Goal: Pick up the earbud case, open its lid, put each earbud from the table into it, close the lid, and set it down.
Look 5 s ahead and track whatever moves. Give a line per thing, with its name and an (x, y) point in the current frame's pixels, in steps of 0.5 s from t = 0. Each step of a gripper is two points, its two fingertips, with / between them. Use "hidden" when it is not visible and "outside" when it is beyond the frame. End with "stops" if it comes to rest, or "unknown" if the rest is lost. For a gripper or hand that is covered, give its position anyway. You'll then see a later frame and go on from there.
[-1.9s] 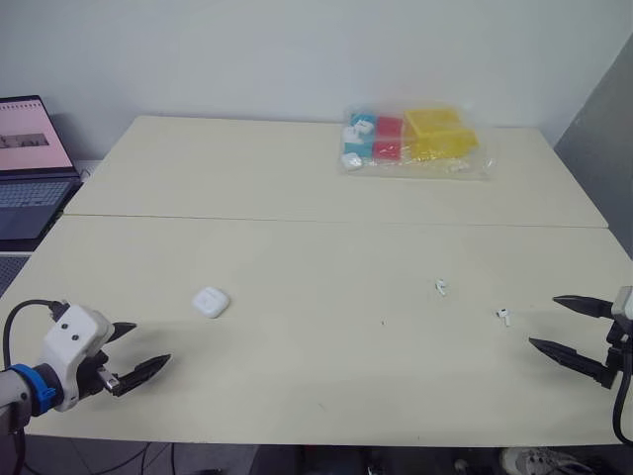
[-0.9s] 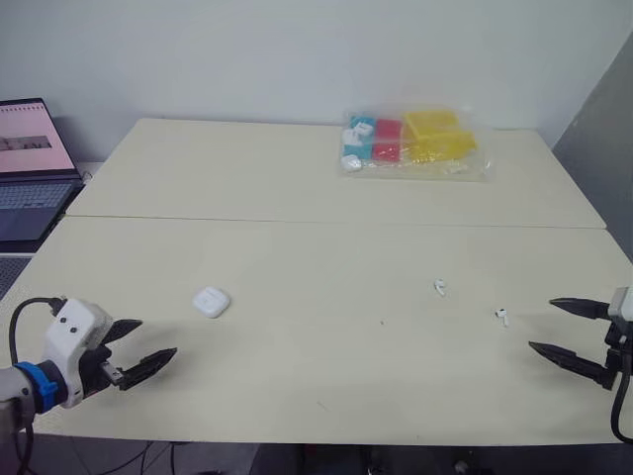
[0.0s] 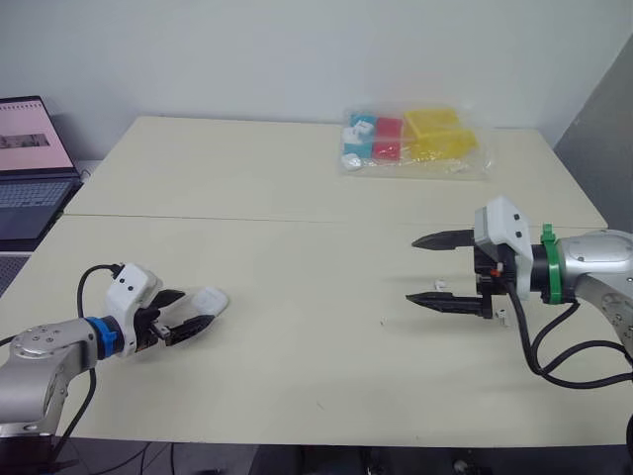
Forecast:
white earbud case: (211, 302) (211, 302) (211, 302) (228, 302) (328, 293) (361, 284) (364, 283) (364, 283) (365, 285) (403, 285) (389, 284)
left gripper: (185, 293)/(215, 316) (195, 291)/(222, 315) (205, 286)/(228, 312) (221, 288)/(241, 314) (327, 274)/(338, 311) (364, 264)/(367, 306) (368, 264)/(367, 308) (368, 263)/(372, 305) (351, 255)/(358, 306) (352, 261)/(363, 306) (369, 262)/(380, 308)
right gripper: (411, 244)/(405, 296) (397, 252)/(393, 308) (393, 261)/(391, 319) (394, 258)/(392, 315) (403, 266)/(388, 304) (377, 280)/(357, 298) (368, 285)/(352, 301) (366, 288)/(359, 297) (367, 287)/(360, 298) (409, 277)/(405, 298) (396, 274)/(391, 296)

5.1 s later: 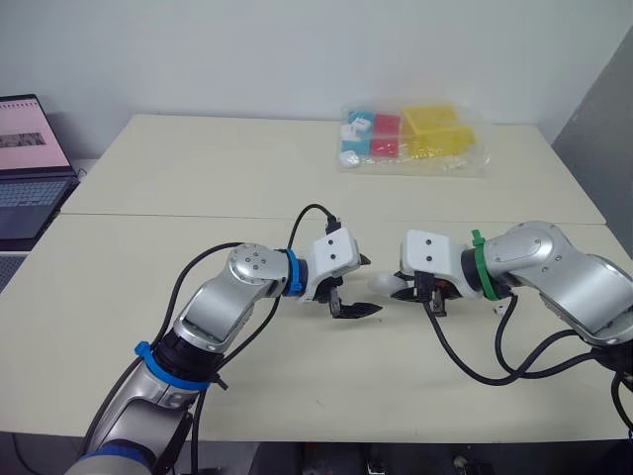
white earbud case: (387, 284) (387, 285) (382, 283) (374, 279) (369, 274) (372, 276) (375, 278) (378, 280) (373, 272) (368, 266) (371, 271)
left gripper: (371, 262)/(383, 308) (376, 272)/(385, 300) (374, 275)/(382, 294) (367, 273)/(375, 289) (363, 270)/(371, 285) (366, 271)/(373, 287) (368, 272)/(376, 289) (369, 279)/(378, 296) (365, 274)/(375, 288) (362, 269)/(371, 282) (364, 274)/(373, 287)
right gripper: (394, 274)/(390, 296) (392, 275)/(389, 297) (395, 265)/(392, 294) (402, 243)/(399, 289) (398, 224)/(394, 282) (390, 228)/(386, 284) (382, 231)/(378, 285) (392, 230)/(388, 286) (455, 241)/(435, 283) (507, 263)/(475, 287) (510, 285)/(482, 299)

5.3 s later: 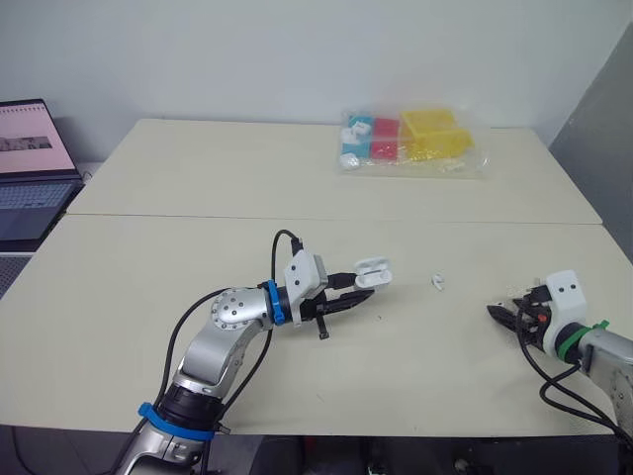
white earbud case: (373, 274) (371, 275) (366, 279) (365, 283) (367, 286) (367, 289) (366, 289) (368, 277) (372, 255) (372, 242) (371, 241)
white earbud: (500, 312) (500, 324) (512, 342) (517, 348) (519, 349) (519, 348) (516, 347) (481, 313) (418, 249) (384, 227) (380, 234)
left gripper: (365, 277)/(375, 290) (364, 278)/(373, 291) (358, 282)/(367, 296) (357, 287)/(367, 300) (359, 290)/(369, 303) (360, 292)/(370, 306) (360, 293)/(369, 306) (362, 281)/(372, 294) (366, 260)/(377, 271) (366, 247)/(378, 257) (366, 246)/(377, 256)
right gripper: (511, 299)/(487, 306) (500, 316)/(493, 326) (506, 337)/(507, 349) (510, 338)/(514, 359) (513, 331)/(516, 365) (514, 333)/(515, 363) (512, 338)/(512, 356) (477, 305)/(475, 317) (415, 241)/(409, 252) (383, 217)/(375, 228) (381, 225)/(373, 236)

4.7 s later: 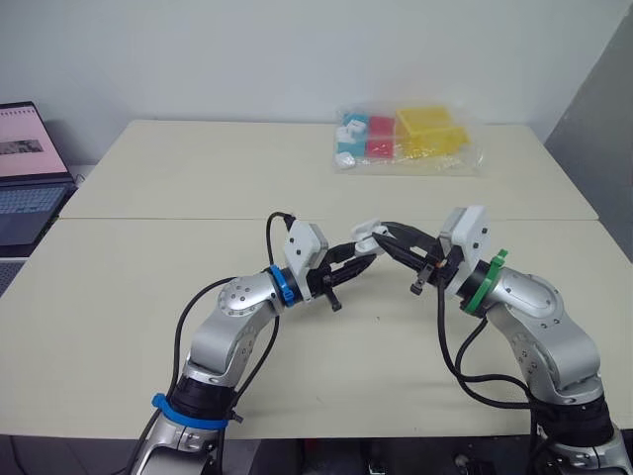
white earbud case: (370, 239) (372, 242) (369, 238) (363, 245) (367, 253) (364, 256) (360, 261) (355, 276) (354, 280) (358, 281) (361, 283)
white earbud: (380, 233) (381, 236) (379, 237) (373, 246) (376, 254) (374, 257) (370, 262) (365, 277) (364, 282) (368, 283) (371, 284)
white earbud: hidden hidden hidden (436, 282) hidden hidden (441, 294) (487, 337) (489, 340) stops
left gripper: (365, 244)/(377, 254) (367, 247)/(378, 258) (364, 243)/(375, 254) (357, 250)/(369, 261) (361, 257)/(370, 269) (358, 260)/(368, 271) (354, 264)/(364, 277) (349, 279)/(359, 292) (348, 284)/(358, 296) (352, 285)/(362, 297) (355, 287)/(365, 299)
right gripper: (380, 223)/(372, 234) (382, 227)/(374, 237) (390, 229)/(372, 256) (438, 243)/(414, 264) (443, 261)/(423, 274) (440, 270)/(426, 280) (438, 288)/(433, 298) (480, 332)/(483, 344) (480, 334)/(485, 349) (485, 330)/(487, 352) (490, 326)/(489, 355)

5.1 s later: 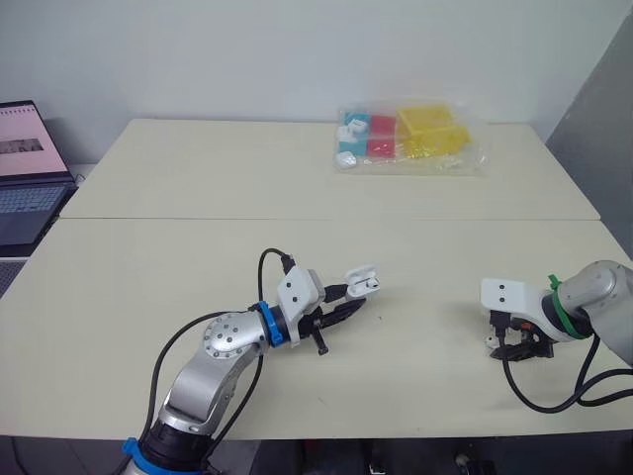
white earbud case: (362, 283) (364, 275) (366, 267) (368, 258) (368, 247) (369, 239) (368, 239) (366, 239) (371, 243) (380, 249) (390, 256)
white earbud: (372, 284) (374, 275) (376, 267) (378, 258) hidden hidden hidden (374, 239) (380, 244) (390, 251) (400, 258)
white earbud: (493, 342) (469, 318) (446, 294) (422, 269) (389, 246) (362, 229) (361, 237) (361, 240) (365, 245) (373, 252) (380, 259)
left gripper: (356, 287)/(366, 299) (358, 279)/(369, 291) (360, 270)/(371, 282) (362, 262)/(374, 274) (363, 251)/(374, 263) (363, 243)/(375, 255) (362, 244)/(373, 256) (360, 244)/(371, 255) (364, 246)/(375, 258) (371, 252)/(382, 265) (379, 258)/(390, 273)
right gripper: (491, 326)/(490, 355) (466, 304)/(465, 329) (441, 283)/(439, 303) (416, 262)/(414, 277) (386, 238)/(380, 251) (362, 220)/(353, 232) (362, 229)/(353, 240) (364, 228)/(348, 251) (369, 228)/(353, 253) (375, 230)/(366, 245) (381, 232)/(378, 238)

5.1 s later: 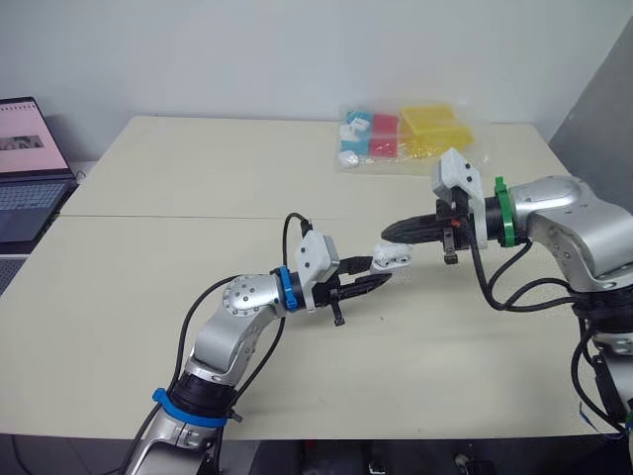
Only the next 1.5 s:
white earbud case: (392, 257) (389, 266) (377, 267) (353, 295)
left gripper: (381, 259)/(392, 274) (380, 262)/(390, 277) (369, 265)/(380, 277) (348, 294)/(357, 301)
right gripper: (382, 233)/(381, 237) (386, 248)/(385, 253) (393, 250)/(392, 254) (402, 280)/(402, 284)

